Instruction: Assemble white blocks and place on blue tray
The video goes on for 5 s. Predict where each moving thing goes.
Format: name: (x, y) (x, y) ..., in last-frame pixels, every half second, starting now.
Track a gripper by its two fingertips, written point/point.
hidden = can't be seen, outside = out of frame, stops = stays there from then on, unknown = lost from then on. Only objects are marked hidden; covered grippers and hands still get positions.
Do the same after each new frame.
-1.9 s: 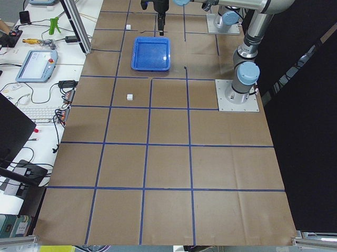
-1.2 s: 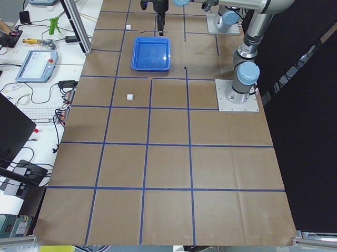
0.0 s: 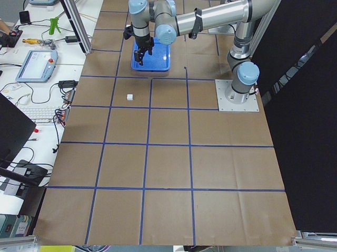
small white block: (130, 97) (130, 97) (130, 97) (130, 97) (130, 97) (130, 97) (132, 88) (137, 74) (141, 60) (145, 55) (149, 55)
robot's left gripper: (142, 64)/(151, 54) (132, 74)/(146, 69) (124, 81)/(139, 80) (123, 87)/(136, 86) (124, 93)/(137, 93) (124, 96)/(137, 95) (128, 98)/(133, 98) (127, 91)/(132, 91) (136, 62)/(141, 63) (148, 53)/(152, 53) (151, 57)/(155, 57)
robot's right gripper: outside outside outside outside (133, 1)/(121, 0) (136, 13)/(124, 13) (135, 20)/(124, 19) (137, 24)/(126, 24) (138, 25)/(127, 26) (137, 26)/(127, 26) (134, 27)/(129, 27)

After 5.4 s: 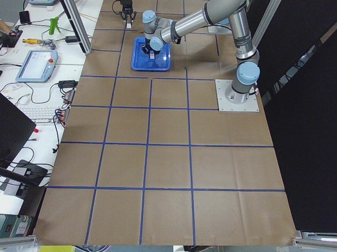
small white block: (129, 26) (130, 19) (134, 14) (141, 15) (147, 18) (148, 29) (149, 39) (150, 45) (151, 48) (153, 51) (153, 52)
robot's left gripper: (151, 58)/(155, 58) (148, 57)/(158, 57) (147, 49)/(160, 49) (155, 35)/(168, 34) (161, 25)/(176, 23) (159, 22)/(173, 18) (156, 19)/(161, 10) (154, 22)/(156, 11) (149, 32)/(150, 21) (159, 34)/(159, 23) (162, 34)/(162, 23)
robot's right gripper: (132, 26)/(128, 26) (133, 18)/(128, 18) (141, 13)/(137, 13) (145, 13)/(140, 13) (151, 18)/(147, 18) (151, 30)/(147, 30) (152, 41)/(147, 41) (154, 47)/(149, 47) (156, 50)/(151, 50) (157, 52)/(152, 52) (158, 54)/(154, 54)

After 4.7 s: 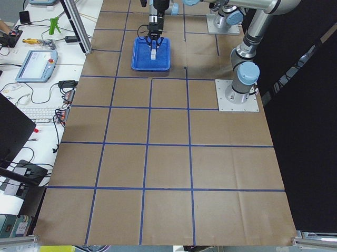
robot's right gripper: (157, 53)/(153, 52) (158, 54)/(154, 54) (158, 54)/(154, 54) (157, 54)/(153, 54) (157, 54)/(153, 54) (157, 55)/(153, 54) (158, 55)/(152, 54) (158, 55)/(152, 54) (157, 54)/(151, 53) (154, 45)/(142, 43) (159, 28)/(149, 25)

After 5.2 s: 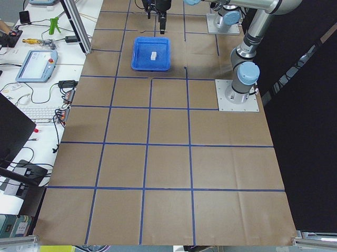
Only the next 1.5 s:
robot's right gripper: (160, 21)/(151, 18) (162, 9)/(159, 3) outside outside

